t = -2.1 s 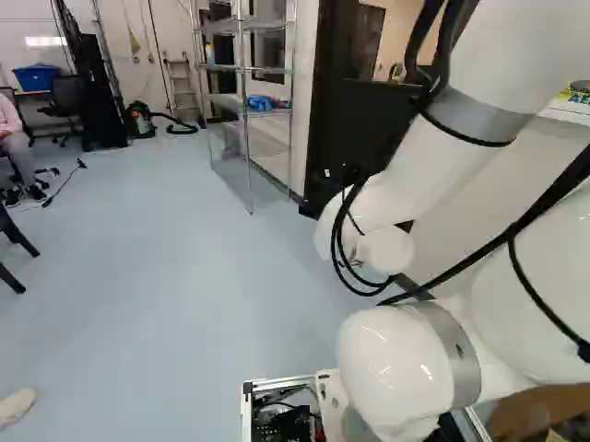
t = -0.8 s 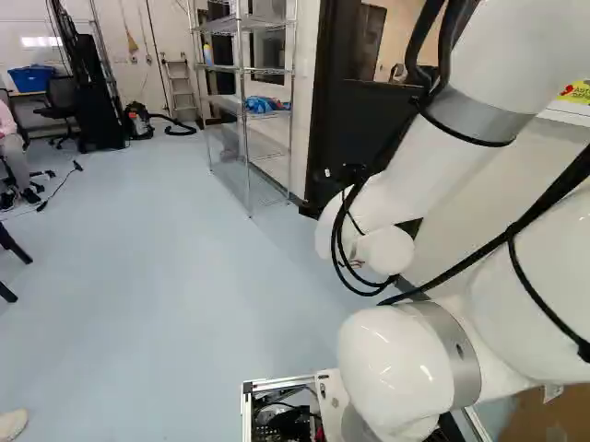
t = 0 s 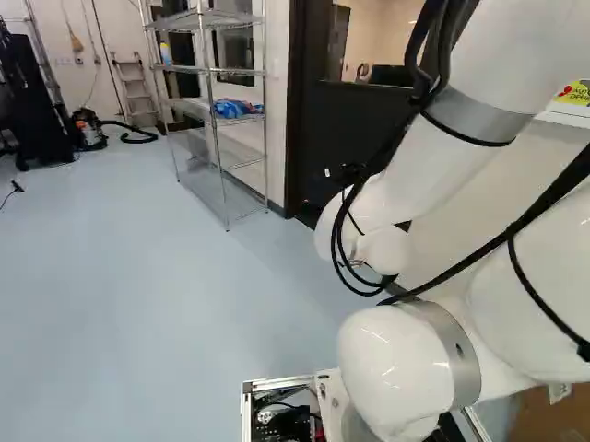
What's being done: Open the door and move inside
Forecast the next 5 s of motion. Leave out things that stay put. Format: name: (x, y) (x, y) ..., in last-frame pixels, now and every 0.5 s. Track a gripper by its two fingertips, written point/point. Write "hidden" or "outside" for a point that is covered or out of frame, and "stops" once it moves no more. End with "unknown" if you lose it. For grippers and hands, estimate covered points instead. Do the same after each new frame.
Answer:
black door with window: (369, 118) (352, 121) (338, 122) (322, 125) (306, 127) (283, 130) (253, 133) (240, 137) stops
robot's right gripper: (305, 200)/(345, 198) (305, 200)/(345, 198) (305, 200)/(345, 198) (305, 200)/(345, 198) (305, 200)/(345, 198) (305, 200)/(345, 198) (305, 200)/(345, 198) (305, 200)/(345, 198) (305, 200)/(345, 198) (305, 189)/(344, 187) (304, 176)/(344, 175)

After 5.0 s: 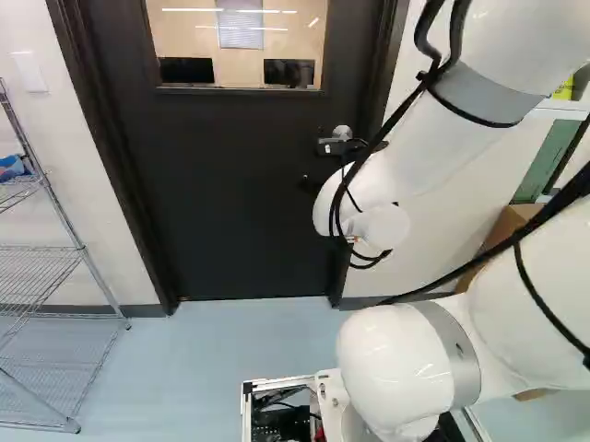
robot's right gripper: (304, 176)/(344, 175) (304, 163)/(344, 162) (304, 150)/(344, 149) (301, 137)/(341, 136) (300, 123)/(340, 123) (298, 121)/(337, 120) (295, 124)/(332, 124) (291, 131)/(328, 130) (291, 142)/(326, 140) (293, 151)/(328, 150) (297, 161)/(331, 159)

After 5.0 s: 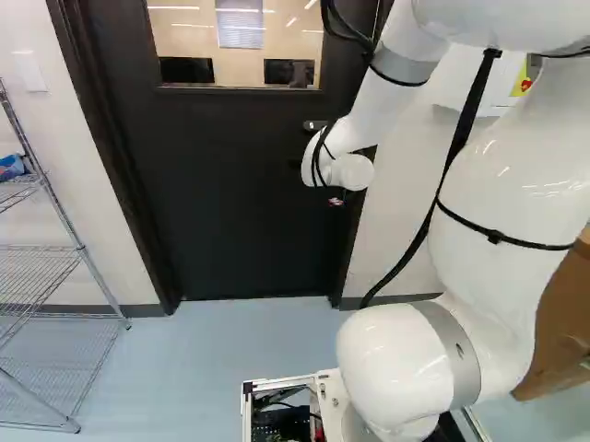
black door with window: (240, 136) (240, 136) (240, 135) (239, 135) (237, 134) (235, 133) (231, 131) (228, 129) stops
robot's right gripper: (297, 161)/(331, 159) (299, 166)/(333, 165) (301, 162)/(333, 164) (299, 159)/(330, 164) (294, 156)/(323, 163) (286, 153)/(314, 160) (278, 150)/(305, 156) stops

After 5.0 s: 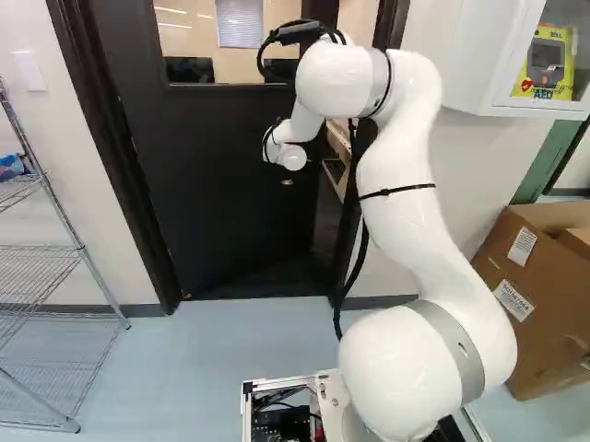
robot's right gripper: (275, 148)/(302, 155) (275, 152)/(303, 157) (276, 157)/(306, 160) (279, 161)/(311, 163) (288, 165)/(320, 167) (289, 170)/(323, 171) (289, 176)/(324, 177) (290, 183)/(328, 184) stops

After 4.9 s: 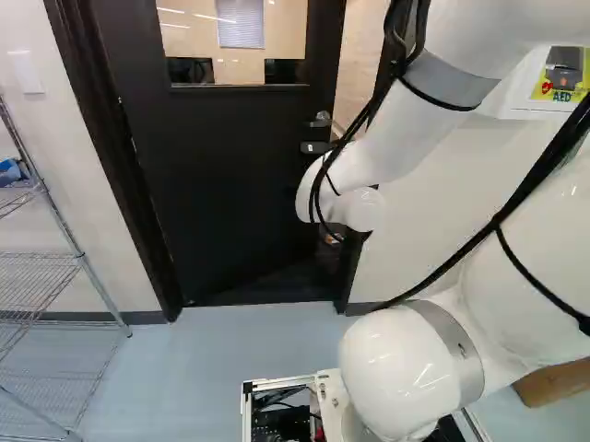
black door with window: (227, 131) (224, 136) (203, 145) (200, 152) (193, 162) (193, 170) (201, 173) (200, 173) (198, 173) (189, 172) (181, 171)
robot's right gripper: (291, 186)/(330, 186) (291, 186)/(330, 186) (291, 186)/(330, 186) (291, 186)/(330, 186) (291, 186)/(330, 186) (291, 186)/(330, 186) (291, 186)/(330, 186) (285, 184)/(322, 183) (271, 180)/(308, 179) (255, 178)/(291, 175) (242, 175)/(277, 171)

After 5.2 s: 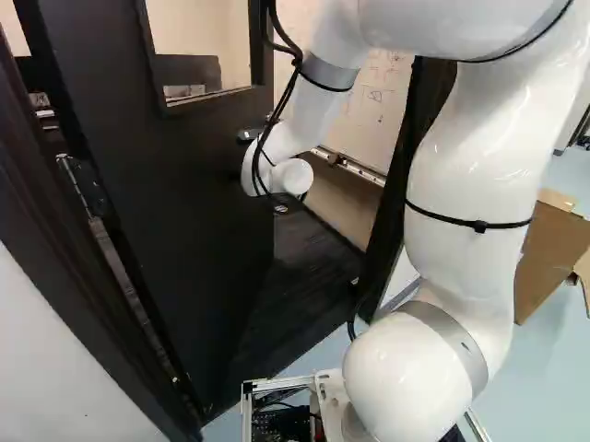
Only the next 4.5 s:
black door with window: (177, 170) (167, 170) (157, 169) (146, 170) (134, 171) (124, 173) (118, 174) (117, 174) (115, 175) (107, 177)
robot's right gripper: (236, 174)/(271, 169) (220, 174)/(255, 168) (203, 175)/(238, 167) (186, 177)/(221, 166) (169, 180)/(203, 166) (160, 181)/(194, 166) (160, 181)/(194, 166) (154, 183)/(188, 166) (145, 186)/(178, 167) (136, 189)/(168, 168)

